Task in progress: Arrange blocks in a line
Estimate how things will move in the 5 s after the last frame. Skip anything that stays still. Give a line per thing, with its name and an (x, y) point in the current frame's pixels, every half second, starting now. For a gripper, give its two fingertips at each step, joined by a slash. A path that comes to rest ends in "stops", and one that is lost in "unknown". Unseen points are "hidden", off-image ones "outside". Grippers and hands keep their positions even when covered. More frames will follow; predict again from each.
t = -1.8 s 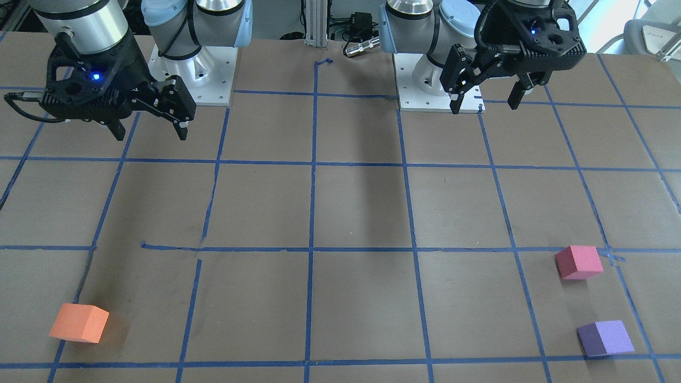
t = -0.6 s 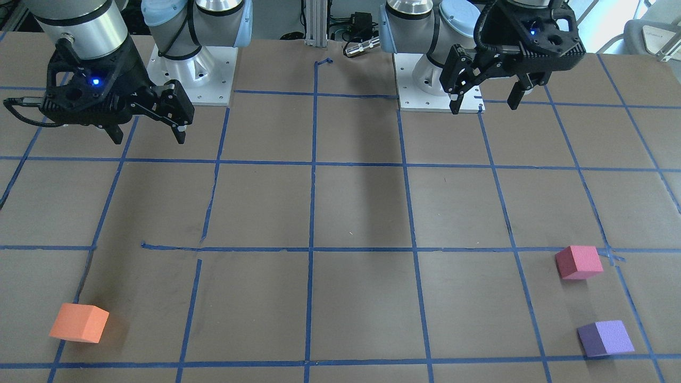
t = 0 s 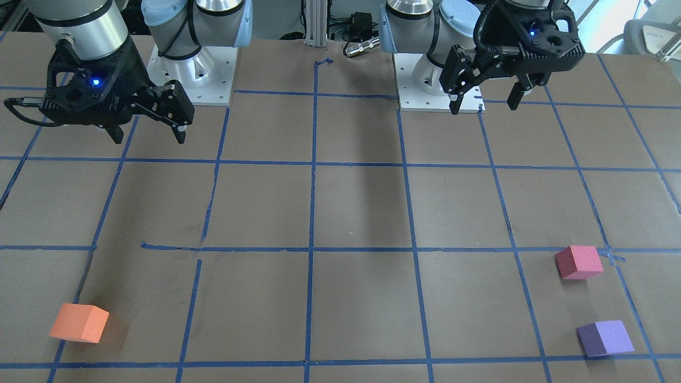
orange block: (80, 322) (80, 322) (80, 322) (80, 322) (80, 322) (80, 322) (80, 322) (80, 323) (81, 323) (91, 322) (114, 320)
robot's right gripper: (181, 140)/(124, 139) (181, 139)/(123, 139) (175, 140)/(117, 138) (149, 152)/(90, 148) (116, 207)/(57, 203) (101, 270)/(47, 265) (97, 305)/(50, 299) (96, 319)/(51, 312) (102, 327)/(59, 321) (92, 332)/(63, 328) (131, 321)/(99, 319)

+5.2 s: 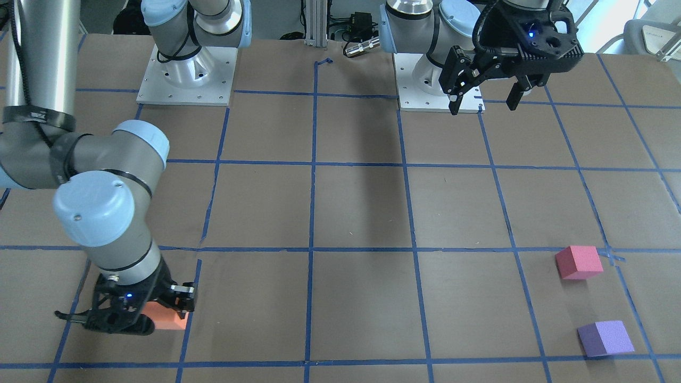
orange block: (165, 313) (219, 302) (273, 292) (316, 285) (326, 289) stops
robot's left gripper: (509, 105)/(453, 108) (509, 105)/(453, 108) (510, 104)/(453, 108) (509, 104)/(453, 108) (510, 104)/(453, 108) (509, 104)/(453, 108) (507, 104)/(451, 107) (490, 114)/(435, 114) (434, 205)/(384, 199) (379, 260)/(332, 255) (347, 278)/(304, 272)
robot's right gripper: (181, 314)/(149, 311) (264, 297)/(236, 294) (316, 287)/(290, 285) (331, 290)/(305, 288) (339, 294)/(314, 292) (347, 290)/(306, 286) (309, 267)/(261, 260) (233, 243)/(180, 235) (160, 230)/(104, 220) (130, 214)/(69, 201) (153, 202)/(92, 192)

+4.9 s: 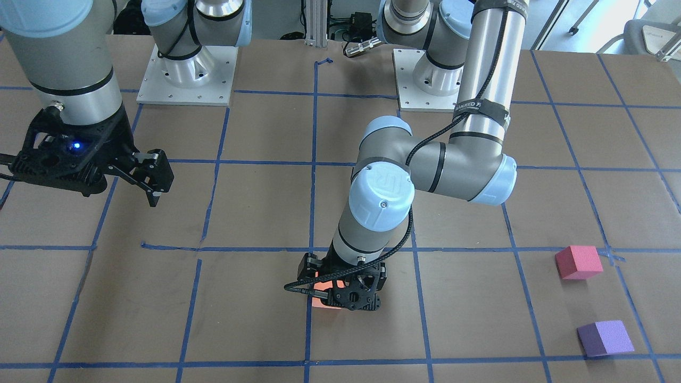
orange block: (328, 289) (328, 289) (328, 289) (328, 289) (449, 303) (543, 312) (573, 312) (602, 312) (614, 309) (613, 304) (610, 301)
robot's left gripper: (349, 278)/(305, 272) (345, 280)/(305, 273) (337, 278)/(305, 271) (344, 281)/(320, 277) (437, 303)/(409, 303) (562, 308)/(535, 310) (615, 303)/(590, 302) (613, 312)/(589, 309) (619, 308)/(594, 306) (617, 303)/(592, 301) (610, 297)/(587, 295)
robot's right gripper: (152, 202)/(92, 193) (155, 202)/(95, 192) (156, 202)/(95, 193) (155, 202)/(95, 193) (155, 202)/(95, 193) (155, 202)/(95, 193) (156, 203)/(96, 194) (156, 202)/(96, 193) (168, 187)/(108, 180) (191, 157)/(134, 154) (188, 152)/(131, 149)

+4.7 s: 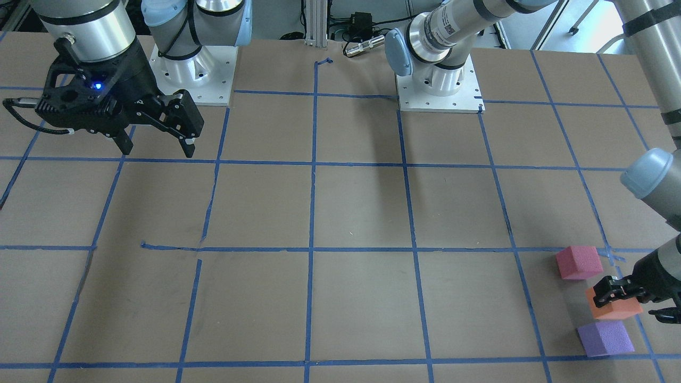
orange block: (613, 302) (608, 300) (603, 298) (600, 296) (598, 295) (595, 294) (593, 294) stops
robot's left gripper: (615, 301)/(591, 299) (609, 296)/(585, 295) (604, 296)/(581, 295) (600, 293)/(577, 292) (600, 292)/(577, 291) (599, 292)/(577, 291) (596, 291)/(574, 290) (597, 291)/(569, 290) (614, 287)/(575, 285) (628, 236)/(582, 231) (565, 178)/(513, 176)

